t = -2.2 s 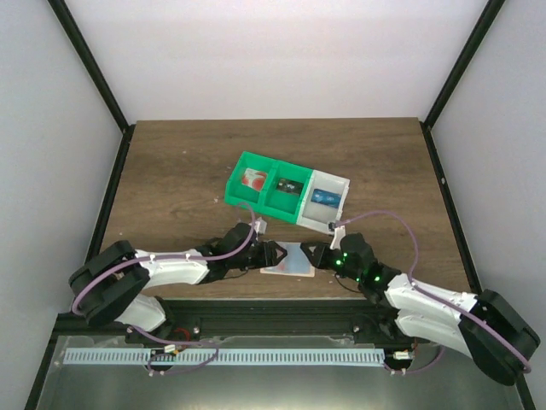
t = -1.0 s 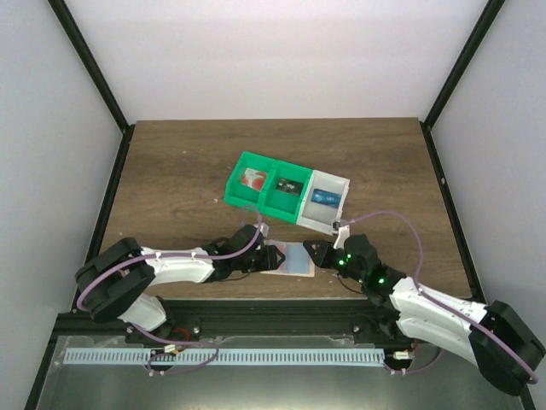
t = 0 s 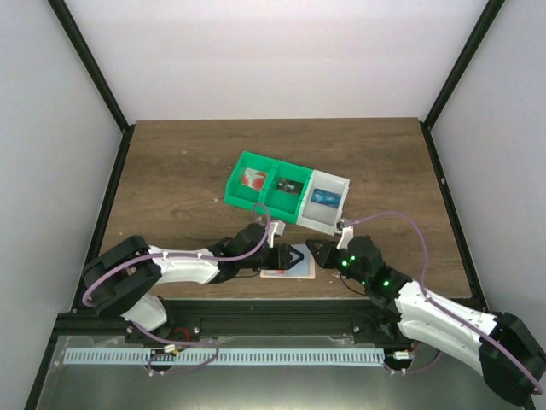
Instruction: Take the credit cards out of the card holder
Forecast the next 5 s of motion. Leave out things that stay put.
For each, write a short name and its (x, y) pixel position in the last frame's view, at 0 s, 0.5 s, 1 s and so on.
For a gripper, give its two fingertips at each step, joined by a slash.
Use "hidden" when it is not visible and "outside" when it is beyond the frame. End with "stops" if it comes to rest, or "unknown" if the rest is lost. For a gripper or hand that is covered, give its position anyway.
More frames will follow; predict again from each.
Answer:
robot's left gripper: (293, 257)/(303, 256) (269, 247)/(274, 246) (261, 258)/(267, 258) (258, 258)/(260, 258) (260, 254)/(265, 253) (268, 261)/(268, 261) stops
robot's right gripper: (307, 242)/(310, 242) (294, 253)/(299, 254) (278, 259)/(283, 259) (280, 261)/(286, 262) (279, 260)/(285, 261) (279, 260)/(285, 261) (281, 261)/(282, 261) (281, 259)/(281, 259) (286, 260)/(286, 260) stops

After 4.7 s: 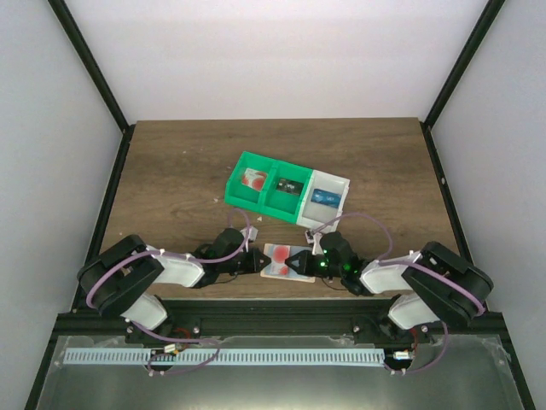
red and white credit card: (281, 261) (284, 262) (288, 262) (294, 258) (297, 247) (290, 237) (286, 240) (284, 257) (284, 271) (279, 263) (271, 243)
robot's left gripper: (269, 261)/(270, 260) (270, 260)/(271, 260) (270, 260)/(271, 259) (271, 259)/(274, 259) (271, 241)/(280, 239) (274, 242)/(278, 240) (278, 246)/(278, 246) (274, 270)/(274, 270) (273, 278)/(273, 278) (256, 246)/(257, 247) (247, 230)/(246, 226)
robot's right gripper: (286, 261)/(286, 261) (289, 264)/(289, 264) (293, 262)/(293, 262) (301, 259)/(301, 259) (303, 254)/(303, 254) (296, 241)/(296, 241) (293, 242)/(296, 242) (290, 247)/(297, 239) (283, 259)/(285, 255) (285, 249)/(285, 249) (285, 212)/(285, 212)

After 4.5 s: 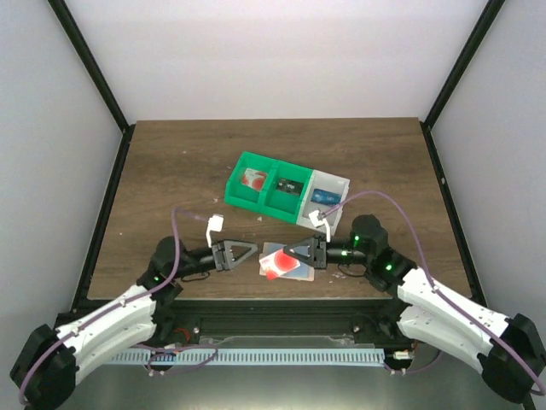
red and white credit card: (279, 263) (271, 243) (263, 224) (257, 208) (254, 194) (250, 179) (249, 172) (252, 178) stops
robot's left gripper: (256, 246)/(257, 247) (247, 230)/(245, 226) (251, 222)/(251, 219) (245, 216)/(245, 215) (239, 214)/(239, 214) (232, 189)/(232, 189) (241, 171)/(241, 171) (242, 176)/(242, 176) (246, 175)/(249, 173) (242, 174)/(251, 169) (244, 167)/(258, 162)
robot's right gripper: (284, 249)/(284, 249) (285, 212)/(285, 212) (273, 205)/(273, 205) (269, 205)/(269, 205) (270, 207)/(272, 218) (295, 211)/(301, 219) (312, 217)/(318, 223) (317, 218)/(323, 223) stops

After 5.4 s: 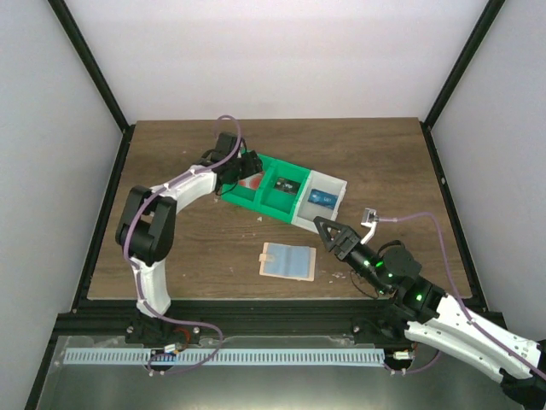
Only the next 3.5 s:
robot's left gripper: (242, 170)/(259, 162) (249, 170)/(249, 170) (246, 181)/(246, 181) (250, 186)/(250, 186) (250, 179)/(250, 179) (238, 166)/(249, 164) (209, 173)/(235, 172) (199, 211)/(217, 215)
robot's right gripper: (316, 219)/(323, 224) (315, 219)/(323, 224) (312, 219)/(320, 225) (310, 220)/(319, 226) (310, 221)/(319, 226) (309, 227)/(324, 232) (329, 218)/(350, 221) (337, 217)/(360, 220)

